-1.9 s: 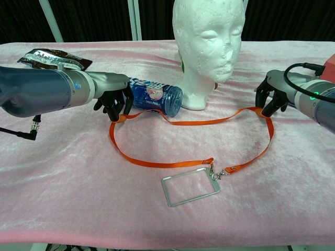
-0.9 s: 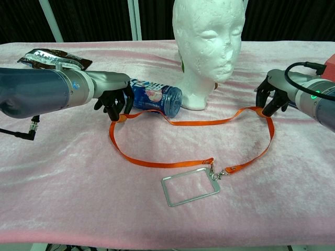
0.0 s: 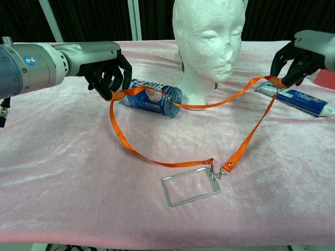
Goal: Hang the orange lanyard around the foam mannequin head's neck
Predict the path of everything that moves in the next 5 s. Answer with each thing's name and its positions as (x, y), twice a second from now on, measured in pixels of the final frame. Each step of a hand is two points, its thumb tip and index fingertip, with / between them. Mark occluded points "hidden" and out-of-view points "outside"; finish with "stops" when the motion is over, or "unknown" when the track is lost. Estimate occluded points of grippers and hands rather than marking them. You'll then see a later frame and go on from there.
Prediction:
orange lanyard with badge holder: (196, 134) (216, 94) (228, 60) (229, 49) (227, 43) (217, 37) (206, 31) (203, 29) (199, 28) (194, 29) (189, 29)
left robot hand: (124, 94)/(125, 90) (131, 63)/(131, 59) (143, 30)/(142, 25) (150, 8)/(148, 3) outside outside outside outside outside outside outside
right robot hand: (270, 78)/(273, 76) (298, 25)/(305, 20) outside outside outside outside outside outside outside outside outside

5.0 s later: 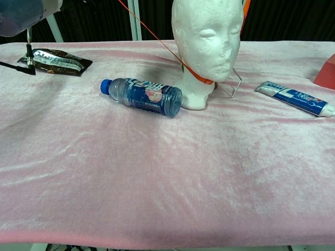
orange lanyard with badge holder: (189, 29) (191, 40) (187, 49) (191, 56) (204, 84) stops
left robot hand: outside (109, 6)/(107, 3) (112, 25)/(110, 21) (120, 33)/(118, 30) (139, 57)/(125, 44) (137, 43)/(116, 12) (106, 43)/(92, 5) (74, 33)/(55, 0) (14, 55)/(9, 9) (5, 65)/(2, 13) (4, 71)/(14, 15)
right robot hand: outside outside outside outside (249, 18)/(262, 0) outside (325, 10)/(334, 0) outside (334, 90)/(312, 71) (313, 105)/(292, 88) (283, 114)/(264, 98)

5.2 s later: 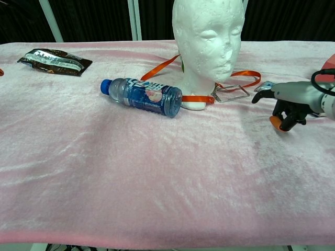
left robot hand: (3, 73)/(18, 16) (7, 74)/(22, 17) (2, 70)/(5, 13) (1, 65)/(0, 10) outside (1, 68)/(0, 12) stops
right robot hand: (271, 118)/(253, 102) (240, 109)/(226, 96) (234, 106)/(221, 93) (236, 98)/(224, 86) (242, 95)/(231, 84) (245, 94)/(234, 83) (247, 98)/(236, 89) (248, 101)/(237, 97) (249, 102)/(239, 102) (253, 108)/(243, 106) (259, 114)/(247, 112)

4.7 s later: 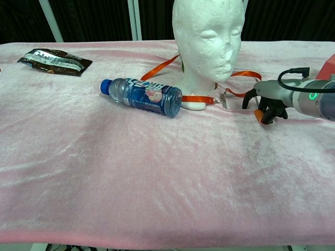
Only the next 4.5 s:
orange lanyard with badge holder: (205, 87) (207, 89) (208, 92) (208, 97) (208, 102) (208, 104) (208, 106) (210, 112) (213, 117) (213, 117)
left robot hand: (1, 70)/(0, 13) (2, 71)/(2, 14) (4, 72)/(6, 15) (2, 72)/(3, 15) outside outside outside (3, 75)/(26, 20) (8, 78)/(33, 25) (10, 73)/(29, 17)
right robot hand: (255, 110)/(244, 108) (261, 117)/(249, 115) (264, 123)/(251, 120) (259, 132)/(246, 132) (255, 141)/(241, 142) (254, 153)/(239, 154) (257, 159)/(242, 160) (261, 171)/(244, 173) (271, 182)/(252, 182) (275, 151)/(251, 122)

